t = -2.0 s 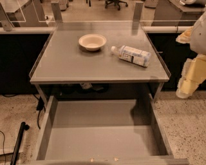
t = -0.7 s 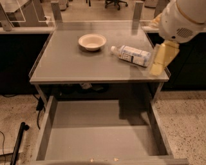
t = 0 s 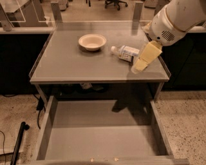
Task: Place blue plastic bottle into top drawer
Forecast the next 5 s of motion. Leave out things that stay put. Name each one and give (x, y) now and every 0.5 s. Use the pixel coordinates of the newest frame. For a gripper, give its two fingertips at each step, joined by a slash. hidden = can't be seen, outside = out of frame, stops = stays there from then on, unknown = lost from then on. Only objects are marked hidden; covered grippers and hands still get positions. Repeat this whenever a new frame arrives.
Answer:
robot gripper with yellow fingers: (135, 71)/(143, 29) (131, 71)/(143, 34) (128, 70)/(142, 37) (126, 69)/(140, 40) (126, 68)/(139, 43) (127, 67)/(139, 44) (128, 66)/(139, 44) (129, 62)/(138, 47) (130, 60)/(136, 49) stops

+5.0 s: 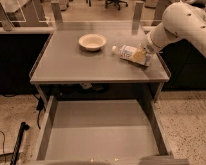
clear plastic bottle with blue label: (134, 55) (142, 51) (150, 48) (151, 60) (143, 73) (130, 87) (116, 107) (107, 117) (105, 116) (105, 114) (106, 117)
robot gripper with yellow fingers: (131, 60)/(137, 49) (140, 57)/(145, 45) (148, 54)/(155, 40) (150, 68)/(157, 50) (143, 82)/(150, 63) (131, 96)/(137, 76) (118, 118)/(123, 97) (109, 127)/(114, 108) (107, 125)/(112, 108) (106, 123)/(111, 107) (107, 125)/(112, 110)

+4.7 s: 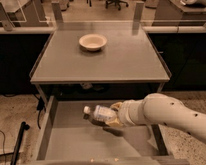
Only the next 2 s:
clear plastic bottle with blue label: (106, 115) (107, 119) (107, 120) (107, 120) (108, 122)
robot gripper with yellow fingers: (106, 123)/(111, 107) (107, 126)/(112, 111) (108, 127)/(113, 112) (107, 128)/(113, 112) (107, 129)/(114, 110)

